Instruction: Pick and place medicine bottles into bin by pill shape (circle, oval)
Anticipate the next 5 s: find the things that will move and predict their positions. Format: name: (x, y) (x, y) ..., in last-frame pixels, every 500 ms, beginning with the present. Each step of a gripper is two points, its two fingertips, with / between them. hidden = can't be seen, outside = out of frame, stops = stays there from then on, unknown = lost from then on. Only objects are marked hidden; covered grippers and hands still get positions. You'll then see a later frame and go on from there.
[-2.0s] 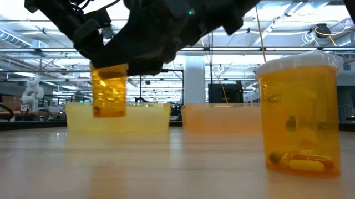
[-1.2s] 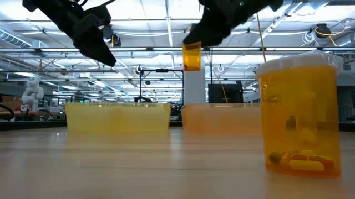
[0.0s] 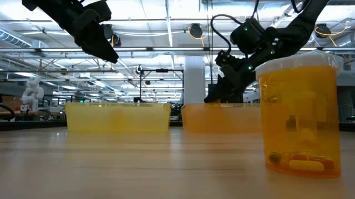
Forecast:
robot's left gripper: (117, 62)/(118, 59) (117, 62)/(118, 59) (116, 62)/(118, 59) (117, 62)/(118, 58) (119, 58)/(120, 53) (121, 54)/(121, 49) (125, 49)/(126, 43) stops
robot's right gripper: (208, 99)/(211, 100) (207, 102)/(211, 105) (209, 95)/(213, 99) (228, 60)/(228, 70) (289, 49)/(271, 66) outside/(315, 102) (353, 116)/(312, 121) (347, 139)/(300, 137) (342, 147)/(304, 143) (338, 146)/(303, 143) (327, 141)/(293, 136)

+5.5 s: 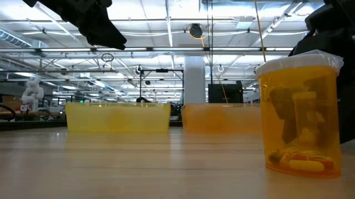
slim amber pill bottle: (306, 120) (301, 115) (284, 100) (236, 71) (226, 66) (225, 64) (223, 62) (223, 62) (222, 62) (220, 62) (205, 57)
robot's left gripper: (125, 48)/(126, 42) (125, 48)/(126, 42) (130, 43)/(131, 36) (162, 36)/(163, 30) (199, 47)/(205, 41) (217, 57)/(226, 53) (222, 55)/(229, 51) (226, 52)/(230, 49) (227, 51)/(230, 47) (227, 51)/(230, 47) (216, 45)/(219, 41)
robot's right gripper: (317, 145)/(284, 141) (311, 145)/(292, 143) (285, 114)/(273, 115) (228, 80)/(226, 82) (221, 79)/(221, 81) (220, 77)/(219, 80) (217, 73)/(217, 76) (217, 74)/(217, 76) (217, 73)/(217, 76) (216, 73)/(216, 77) (217, 76)/(219, 81)

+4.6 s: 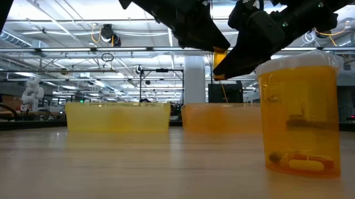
slim amber pill bottle: (220, 62) (198, 55) (175, 65) (158, 87) (148, 100) (144, 107) hidden hidden hidden hidden hidden
robot's left gripper: (225, 51)/(228, 48) (207, 45)/(210, 42) (177, 55)/(180, 54) (161, 78)/(165, 78) (152, 91)/(156, 91) (145, 100)/(148, 100) (146, 106)/(150, 106) (145, 107)/(149, 107) stops
robot's right gripper: (215, 72)/(216, 77) (219, 79)/(221, 83) (225, 78)/(225, 82) (227, 74)/(227, 79) stops

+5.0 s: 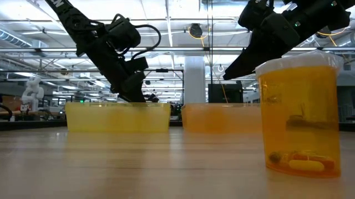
wide amber pill bottle with white cap: (300, 114) (300, 114) (300, 114) (300, 114) (300, 114) (293, 117) (264, 129) (257, 132) stops
robot's left gripper: (143, 108)/(147, 109) (143, 107)/(148, 108) (149, 99)/(155, 99) (147, 84)/(152, 83) (145, 84)/(150, 83) (146, 84)/(150, 82) (147, 83)/(151, 81) (159, 68)/(162, 64) (164, 50)/(162, 42) (158, 71)/(152, 65) (151, 68)/(141, 61)
robot's right gripper: (227, 72)/(226, 77) (227, 72)/(226, 77) (231, 40)/(224, 58) outside/(247, 25) outside/(244, 36) (312, 45)/(239, 82) (313, 70)/(238, 95) (288, 80)/(238, 91) (275, 46)/(247, 68) (260, 48)/(253, 83) (255, 103)/(259, 121)

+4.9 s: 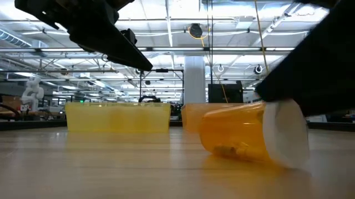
wide amber pill bottle with white cap: (257, 132) (254, 129) (254, 124) (245, 96) (223, 57) (200, 28) (193, 27) (194, 29) (194, 18) (190, 1) hidden
robot's left gripper: (152, 68)/(142, 61) (150, 69)/(140, 62) (150, 69)/(140, 62) (152, 40)/(137, 26) (171, 63)/(160, 48) (180, 52)/(173, 29) (178, 50)/(174, 36) (179, 49)/(175, 35) (177, 40)/(173, 22) outside outside
robot's right gripper: (260, 84)/(261, 110) (254, 137)/(261, 140) (264, 146)/(265, 142) (256, 95)/(255, 100) (234, 55)/(233, 67) (201, 19)/(205, 37) (196, 17)/(200, 34) (194, 12)/(198, 29) outside outside outside

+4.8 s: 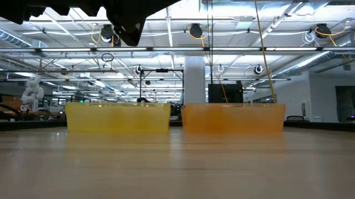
wide amber pill bottle with white cap: hidden hidden hidden (227, 34) (233, 63) (239, 92) hidden hidden hidden hidden hidden
robot's left gripper: outside outside (176, 41)/outside (175, 42)/(162, 9) (168, 19)/outside (147, 6)/outside (150, 6)/outside (153, 9)/outside (152, 2)/outside outside outside
robot's right gripper: outside outside outside (225, 18)/(226, 24) (229, 59)/(233, 61) (235, 81)/(239, 82) (239, 93)/(243, 94) (240, 107)/(244, 107) (234, 101)/(239, 102) (233, 69)/(235, 72) (242, 33)/(242, 34)

